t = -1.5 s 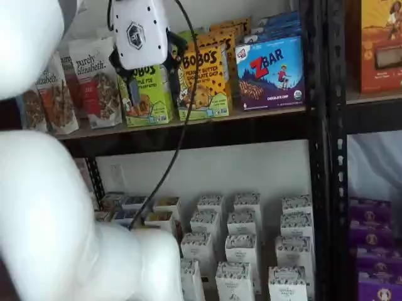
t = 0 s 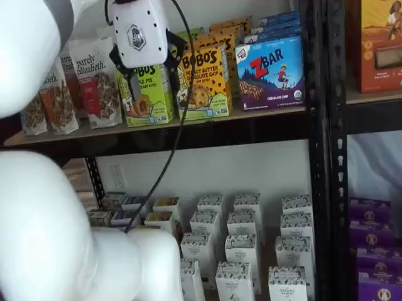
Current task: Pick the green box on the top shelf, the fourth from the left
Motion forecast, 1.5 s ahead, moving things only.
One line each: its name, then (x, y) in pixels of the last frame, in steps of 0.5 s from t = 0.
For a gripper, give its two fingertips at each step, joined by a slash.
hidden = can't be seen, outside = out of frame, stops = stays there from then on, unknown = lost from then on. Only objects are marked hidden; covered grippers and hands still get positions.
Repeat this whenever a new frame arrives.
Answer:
robot gripper: (135, 102)/(175, 95) (135, 99)/(174, 93) (134, 95)/(172, 91) (132, 91)/(169, 88)

